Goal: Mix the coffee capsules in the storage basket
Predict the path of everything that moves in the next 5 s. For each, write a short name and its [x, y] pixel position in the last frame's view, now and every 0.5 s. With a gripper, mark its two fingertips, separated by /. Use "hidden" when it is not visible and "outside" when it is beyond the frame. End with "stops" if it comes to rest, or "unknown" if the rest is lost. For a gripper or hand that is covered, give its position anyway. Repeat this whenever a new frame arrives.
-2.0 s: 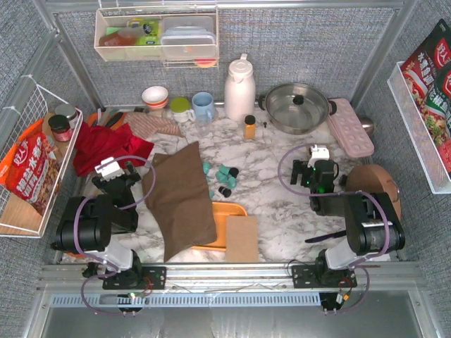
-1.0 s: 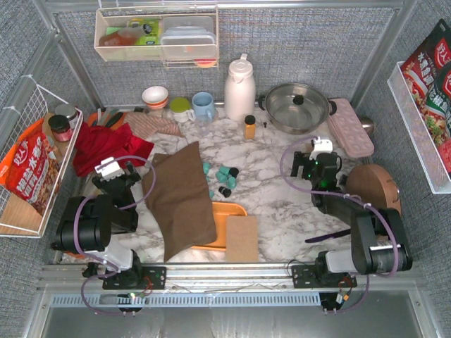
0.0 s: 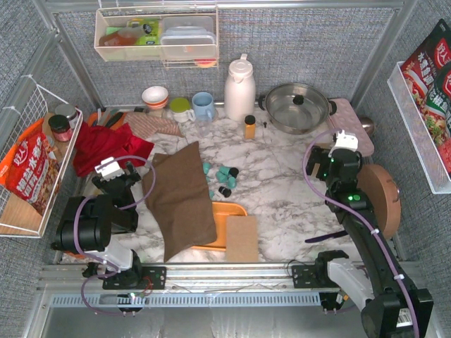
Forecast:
brown cloth: [179, 200] [179, 200] [179, 200] [179, 200] [179, 200] [179, 200] [180, 200] [180, 198] [180, 192] [181, 180] [191, 161]
robot's left gripper: [106, 175]/[128, 165] [106, 175]/[128, 165] [102, 156]/[124, 144] [117, 181]/[130, 161] [134, 190]/[150, 175] [148, 187]/[158, 181] [149, 172]/[151, 171] [155, 168]/[155, 168] [159, 146]/[159, 146] [170, 122]/[170, 122] [182, 105]/[182, 105]
robot's right gripper: [311, 160]/[337, 164] [299, 164]/[325, 167] [285, 164]/[310, 162] [282, 166]/[308, 162] [281, 166]/[307, 162] [280, 167]/[306, 162] [280, 167]/[306, 162] [280, 167]/[305, 162] [280, 167]/[305, 162] [280, 167]/[305, 162] [251, 160]/[270, 146]

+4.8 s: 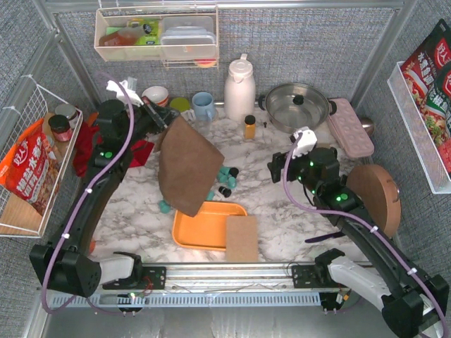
brown cloth: [187, 166] [197, 154] [202, 157] [238, 142] [277, 123] [281, 121] [281, 126] stops
robot's left gripper: [178, 111]/[178, 111] [190, 100]/[190, 100] [196, 107]/[196, 107] [171, 120]/[192, 123] [146, 146]/[171, 147] [148, 159]/[172, 159] [149, 162]/[172, 160] [157, 175]/[178, 171] [182, 193]/[200, 193] [211, 211]/[225, 215] [221, 217]/[234, 221]
robot's right gripper: [268, 163]/[291, 154] [224, 153]/[238, 132] [203, 135]/[204, 134] [233, 116]/[233, 116] [302, 99]/[302, 99] [292, 97]/[292, 97] [290, 113]/[310, 113] [291, 129]/[317, 128] [274, 174]/[297, 170] [269, 206]/[283, 202] [257, 226]/[270, 221]

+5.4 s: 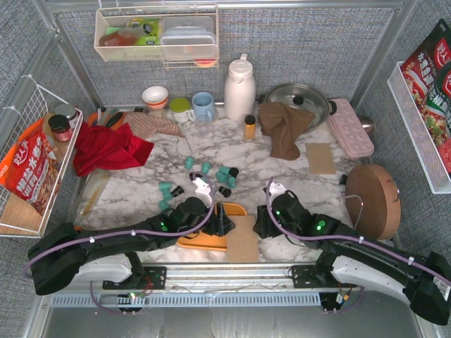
brown cardboard sheet: [242, 239] [247, 233] [252, 226] [250, 219] [242, 223] [249, 216] hidden [310, 167] [311, 175] [311, 180] [311, 180]
robot's left gripper: [223, 221]/[235, 225] [233, 220]/[236, 221] [248, 207]/[248, 207] [250, 203]/[250, 203] [246, 212]/[246, 212] [221, 185]/[236, 209] [158, 172]/[185, 178] [153, 181]/[180, 183] [156, 182]/[183, 184] [162, 184]/[188, 185] [162, 195]/[188, 193]
robot's right gripper: [253, 228]/[263, 224] [254, 227]/[263, 223] [254, 216]/[271, 205] [264, 220]/[276, 199] [256, 221]/[258, 210] [259, 205]/[259, 205] [309, 175]/[309, 175] [308, 168]/[308, 168] [313, 161]/[332, 175] [287, 154]/[312, 154] [254, 204]/[271, 197]

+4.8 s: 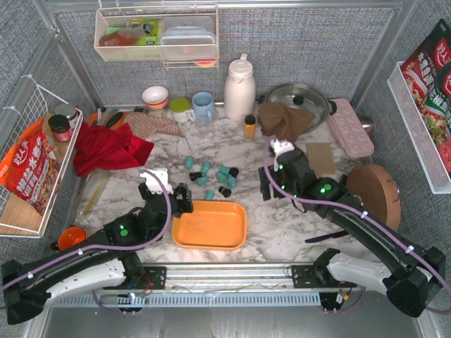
orange plastic tray: [209, 225] [209, 225] [210, 226] [226, 236] [239, 229] [244, 225] [238, 230] stops
robot's left gripper: [164, 191]/[190, 190] [161, 200]/[186, 197] [160, 202]/[185, 199] [159, 202]/[184, 199] [162, 200]/[187, 197] [179, 196]/[201, 195] [193, 192]/[210, 193] [199, 194]/[214, 196] [202, 197]/[215, 198] [205, 192]/[214, 193] [204, 181]/[212, 183]
robot's right gripper: [262, 187]/[281, 181] [241, 221]/[253, 215] [242, 218]/[244, 217] [257, 218]/[258, 217] [271, 218]/[272, 218] [276, 215]/[277, 215] [271, 220]/[272, 220] [265, 218]/[277, 217] [266, 211]/[284, 207] [263, 209]/[281, 202] [255, 201]/[274, 194]

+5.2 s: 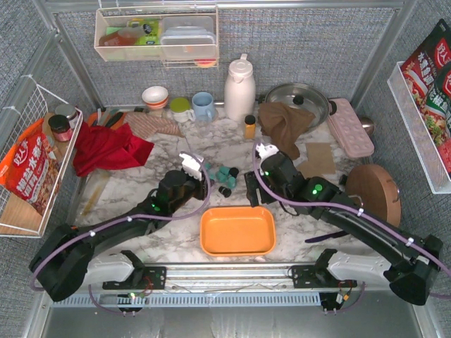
teal coffee capsule: hidden hidden [223, 194] [226, 196] hidden hidden hidden [243, 234] [248, 245] stops
robot's left gripper: [207, 177]/[214, 181] [212, 185]/[218, 192] [218, 191]/[223, 199] [227, 191]/[231, 199] [227, 189]/[232, 197] [223, 183]/[234, 203] [197, 182]/[216, 200] [180, 182]/[203, 190] [176, 184]/[200, 191] [175, 185]/[198, 191] [174, 187]/[197, 194]
robot's right gripper: [248, 194]/[267, 187] [235, 188]/[253, 180] [228, 182]/[245, 174] [219, 188]/[236, 180] [220, 194]/[233, 188] [223, 194]/[231, 191] [237, 205]/[245, 201] [232, 231]/[246, 221] [228, 204]/[241, 195] [216, 194]/[225, 187] [217, 194]/[225, 187]

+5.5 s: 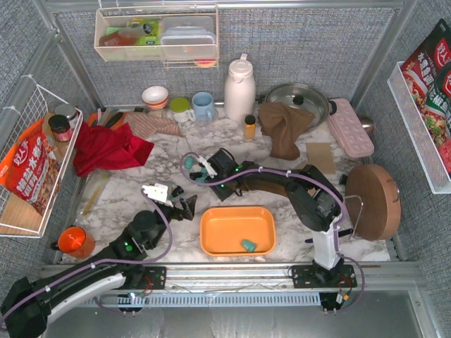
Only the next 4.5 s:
robot's left gripper: [173, 188]/[196, 195] [171, 189]/[194, 194] [171, 189]/[194, 195] [167, 190]/[191, 191] [158, 195]/[182, 190] [150, 198]/[173, 189] [149, 208]/[171, 197] [152, 211]/[170, 201] [158, 210]/[170, 203] [160, 207]/[166, 204]
robot's right gripper: [219, 196]/[225, 190] [218, 191]/[224, 185] [222, 180]/[229, 174] [238, 226]/[244, 219] [231, 230]/[243, 216] [241, 199]/[257, 184] [258, 184]/[281, 174] [262, 181]/[285, 173] stops

